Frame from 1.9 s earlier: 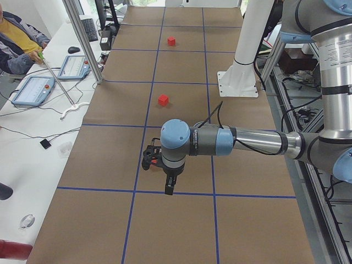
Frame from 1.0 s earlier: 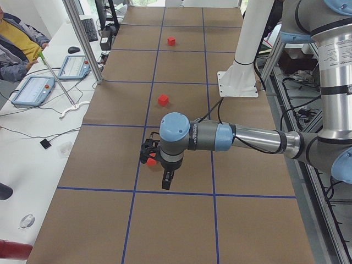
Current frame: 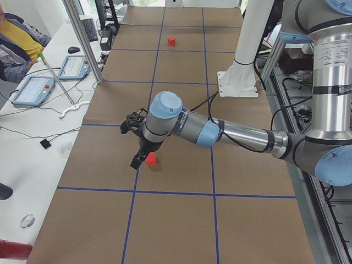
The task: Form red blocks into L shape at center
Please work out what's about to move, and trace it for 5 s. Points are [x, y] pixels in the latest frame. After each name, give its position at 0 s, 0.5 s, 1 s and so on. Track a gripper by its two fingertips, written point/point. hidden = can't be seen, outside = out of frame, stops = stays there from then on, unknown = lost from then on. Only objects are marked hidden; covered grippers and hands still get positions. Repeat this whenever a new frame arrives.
red cube: [171, 41] [171, 41] [171, 41] [171, 41] [171, 41] [171, 41] [168, 42] [171, 54] [176, 70] [178, 76] [180, 80]
robot's right gripper: [174, 4]/outside [173, 17]/[168, 14] [172, 33]/[167, 29] [174, 40]/[169, 36] [175, 42]/[171, 38] [175, 43]/[171, 40] [170, 44]/[169, 41] [171, 51]/[170, 48] [177, 70]/[178, 66] [180, 82]/[181, 78] [181, 82]/[182, 78]

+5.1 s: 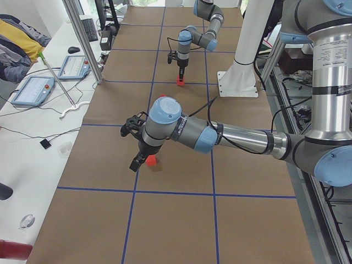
robot's left gripper: [135, 169]/[148, 153] [135, 169]/[148, 153] [134, 169]/[147, 153] [132, 151]/[144, 136] [138, 116]/[147, 103] [151, 99]/[158, 88] [155, 98]/[161, 89] [155, 102]/[162, 93] [160, 102]/[166, 94] [161, 103]/[167, 94] [162, 102]/[166, 97]
robot's right gripper: [181, 82]/[182, 78] [181, 82]/[182, 77] [177, 77]/[178, 70] [165, 50]/[166, 44] [160, 28]/[158, 23] [166, 17]/[163, 12] [168, 16]/[166, 11] stops

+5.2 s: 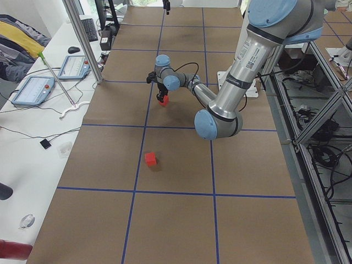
red cube: [163, 100] [163, 93] [164, 86] [167, 82] [170, 78] [171, 79] [172, 79] stops
robot's left gripper: [162, 102]/[166, 97] [161, 98]/[165, 93] [164, 87]/[166, 82] [168, 81]/[169, 76] [170, 80]/[171, 76] [171, 81]/[173, 76] [172, 81]/[173, 76] stops

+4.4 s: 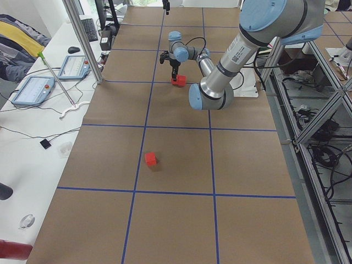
robot's left gripper: [175, 81]/[176, 77] [175, 81]/[176, 77] [174, 81]/[176, 77] [174, 82]/[176, 77] [174, 82]/[176, 77] [170, 80]/[173, 72] [161, 91]/[166, 83] [147, 122]/[158, 114] [141, 152]/[156, 146] [141, 160]/[157, 155] [141, 160]/[157, 156]

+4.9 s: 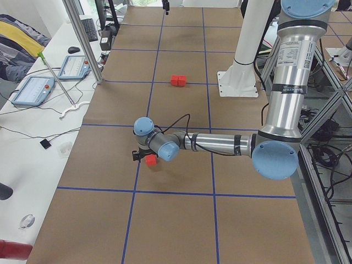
red cube: [151, 159] [151, 159] [151, 159] [151, 156] [151, 144] [150, 124] [150, 103] [156, 96] [162, 89] [168, 82] [170, 83]
robot's left gripper: [141, 161]/[157, 157] [143, 160]/[159, 156] [143, 161]/[157, 157] [146, 160]/[155, 158] [144, 140]/[154, 138] [141, 117]/[150, 116] [149, 100]/[158, 99] [161, 90]/[169, 88] [164, 83]/[172, 83] [164, 83]/[171, 84] [168, 84]/[175, 85]

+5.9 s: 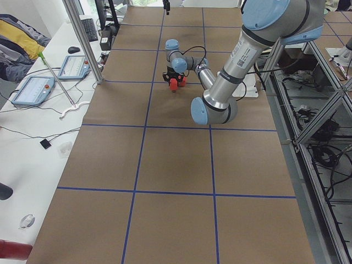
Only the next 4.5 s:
robot's left gripper: [170, 85]/[177, 86] [171, 85]/[178, 86] [171, 84]/[178, 84] [171, 84]/[178, 85] [171, 85]/[178, 85] [170, 85]/[178, 85] [169, 84]/[180, 84] [161, 80]/[173, 80] [139, 111]/[153, 106] [139, 162]/[149, 148]
robot's right gripper: [168, 16]/[166, 11] [168, 16]/[166, 11] [168, 16]/[166, 11] [168, 16]/[166, 11] [168, 16]/[166, 11] [168, 16]/[166, 11] [168, 16]/[166, 11] [168, 15]/[165, 10] [170, 10]/[168, 5] [176, 6]/[175, 1]

